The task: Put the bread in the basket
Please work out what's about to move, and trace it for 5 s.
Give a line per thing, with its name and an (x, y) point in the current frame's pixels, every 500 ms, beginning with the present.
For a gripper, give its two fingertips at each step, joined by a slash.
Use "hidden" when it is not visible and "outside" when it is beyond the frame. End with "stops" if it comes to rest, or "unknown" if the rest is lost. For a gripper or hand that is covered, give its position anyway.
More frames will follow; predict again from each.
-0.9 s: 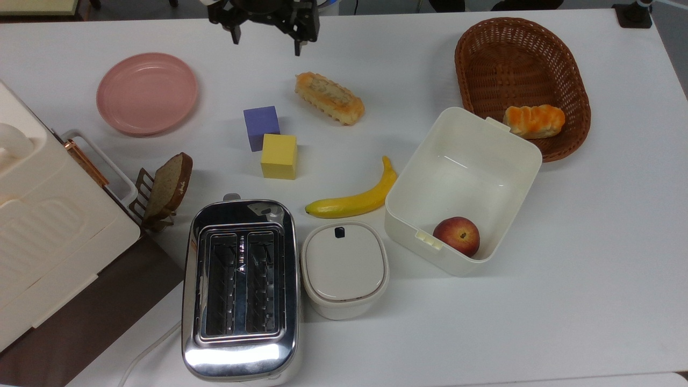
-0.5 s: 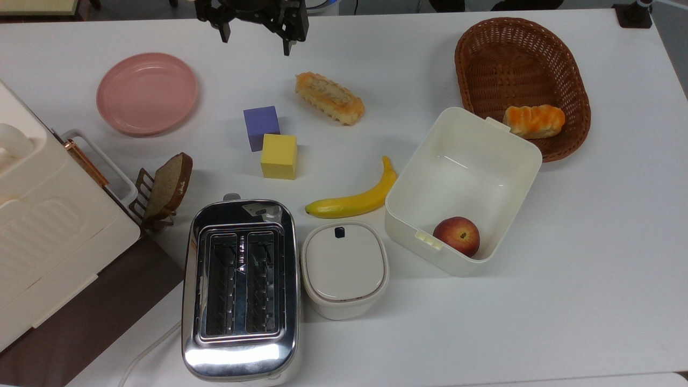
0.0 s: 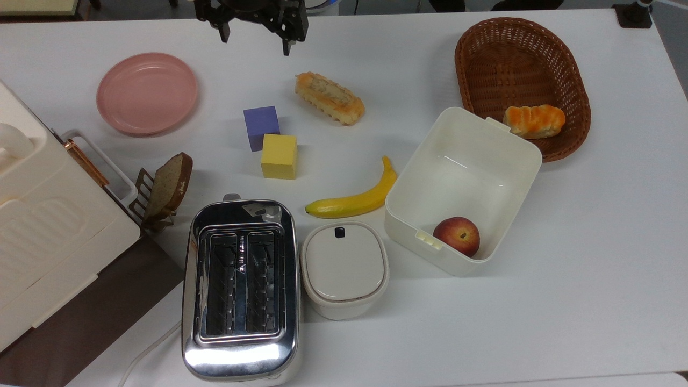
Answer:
long pale bread roll: (330, 98) (330, 98) (330, 98) (330, 98) (330, 98) (330, 98) (330, 98) (331, 97) (371, 77) (460, 77) (504, 75)
gripper: (229, 39)/(284, 50) (237, 32)/(293, 42) (243, 36)/(299, 42) (253, 59)/(301, 38) (289, 77)/(325, 45) (301, 104)/(332, 74) (315, 106)/(342, 77) (322, 107)/(335, 94) (356, 83)/(373, 75) (466, 57)/(491, 54) (483, 64)/(524, 62)

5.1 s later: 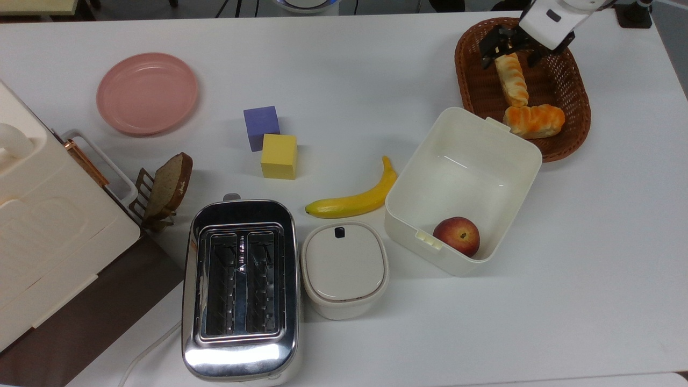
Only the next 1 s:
gripper: (484, 63)/(526, 61) (375, 21)/(428, 27) (255, 11)/(312, 18)

